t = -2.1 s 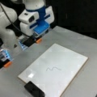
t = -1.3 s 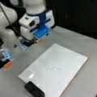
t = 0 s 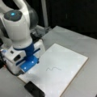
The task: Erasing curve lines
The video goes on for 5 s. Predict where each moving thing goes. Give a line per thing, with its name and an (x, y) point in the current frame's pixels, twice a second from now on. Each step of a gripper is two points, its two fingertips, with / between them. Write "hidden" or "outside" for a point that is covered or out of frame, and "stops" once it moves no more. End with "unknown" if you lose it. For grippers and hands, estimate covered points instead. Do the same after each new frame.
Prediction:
gripper: (25, 72)/(37, 63) (19, 81)/(31, 71) (19, 83)/(31, 73) (21, 86)/(33, 76) (23, 89)/(35, 78) (24, 90)/(35, 79) (24, 90)/(35, 79) (24, 90)/(36, 79) (26, 92)/(37, 81) (28, 95)/(39, 84) (29, 95)/(40, 85)

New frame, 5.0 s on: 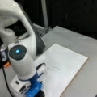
black whiteboard eraser: (35, 90) (35, 90) (35, 90) (35, 90) (34, 88) (33, 83) (33, 77) (40, 71) (42, 68) (42, 65) (43, 67)
gripper: (29, 95)/(40, 85) (29, 95)/(40, 86) outside/(39, 86) (30, 95)/(37, 88) (31, 94)/(37, 88) (28, 86)/(35, 79) (28, 78)/(36, 73) (36, 69)/(44, 66) (37, 66)/(44, 64) (38, 64)/(45, 62) (39, 65)/(46, 62)

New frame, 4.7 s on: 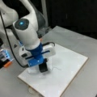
black whiteboard eraser: (42, 65) (43, 68) (43, 69) (44, 70) (45, 71) (48, 71) (52, 70) (57, 69) (60, 69) (63, 69) (65, 69)
gripper: (38, 64)/(46, 61) (39, 66)/(47, 64) (39, 67)/(46, 65) (39, 68)/(46, 66) (41, 69)/(48, 67) (44, 70)/(51, 68) (49, 69)/(56, 67) (53, 68)/(60, 65) (56, 68)/(63, 65) (60, 68)/(67, 65) (61, 67)/(68, 65)

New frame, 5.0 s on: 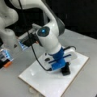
black whiteboard eraser: (65, 69) (57, 66) (50, 63) (40, 71) (37, 78) (35, 84) (34, 87) (34, 88) (35, 88) (35, 89) (34, 90)
gripper: (61, 67)/(68, 65) (53, 61)/(61, 59) (46, 61)/(53, 59) (35, 71)/(43, 67) (31, 80)/(39, 74) (32, 86)/(39, 80) (28, 92)/(35, 85) (29, 92)/(35, 84) (30, 92)/(36, 85) (31, 92)/(38, 86) (30, 93)/(37, 86)

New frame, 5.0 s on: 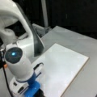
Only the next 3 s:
gripper: (30, 93)/(37, 86) (31, 94)/(37, 87) (32, 93)/(38, 87) (30, 95)/(40, 84) (25, 88)/(37, 78) (28, 77)/(40, 68) (35, 62)/(46, 54)

